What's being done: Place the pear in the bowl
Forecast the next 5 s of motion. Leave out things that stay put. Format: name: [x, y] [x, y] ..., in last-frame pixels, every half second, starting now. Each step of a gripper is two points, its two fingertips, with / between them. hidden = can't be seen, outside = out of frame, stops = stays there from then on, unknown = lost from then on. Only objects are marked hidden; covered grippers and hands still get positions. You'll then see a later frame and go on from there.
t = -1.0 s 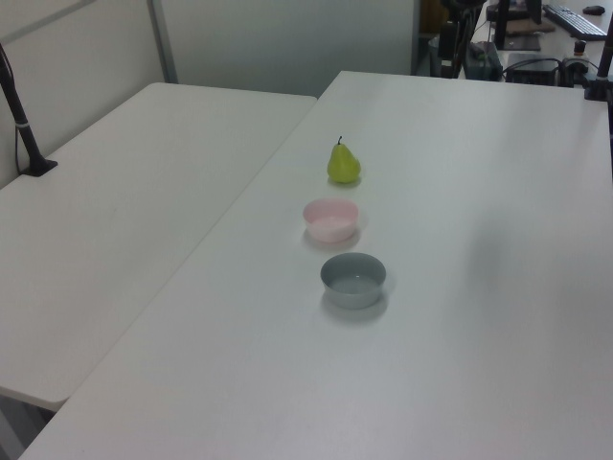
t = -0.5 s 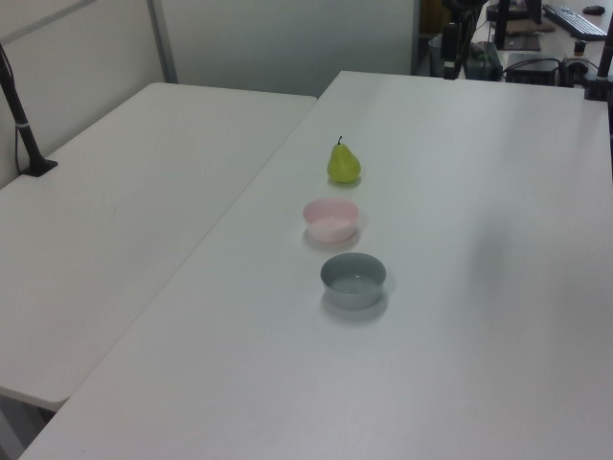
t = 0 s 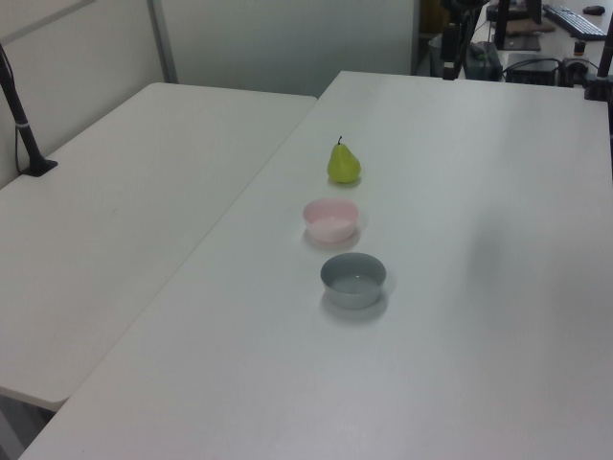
green pear: [344, 165] [344, 165] [344, 165] [344, 165] [344, 165] [342, 163] [345, 141] [355, 115] [345, 130] [336, 164] [331, 192]
gripper: [459, 60]/[448, 79] [427, 73]/[416, 92] [391, 108]/[378, 127] [359, 139]/[345, 158] [349, 155]/[336, 174] [346, 156]/[337, 170] [345, 136]/[335, 149] [362, 102]/[351, 115] [347, 123]/[334, 136] [338, 153]/[325, 167] [337, 183]/[324, 199]

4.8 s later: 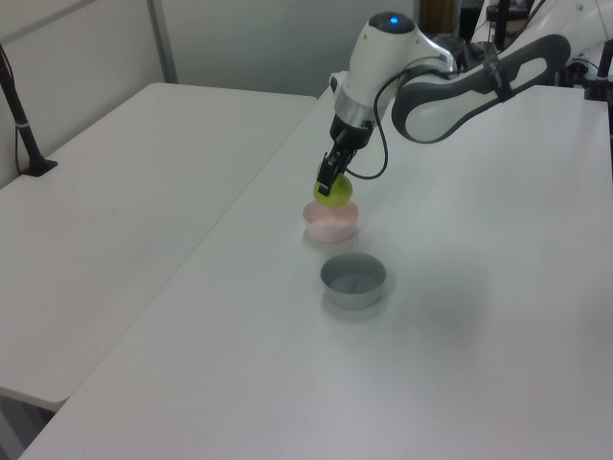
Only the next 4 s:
green pear: [332, 187] [330, 201] [331, 207] [333, 211] stops
gripper: [336, 176]/[323, 192] [332, 192]/[320, 208] [334, 199]/[321, 215] [335, 197]/[321, 216] [333, 190]/[318, 210] [356, 151]/[335, 172] [398, 112]/[378, 132] [448, 71]/[435, 89] [463, 60]/[450, 77]

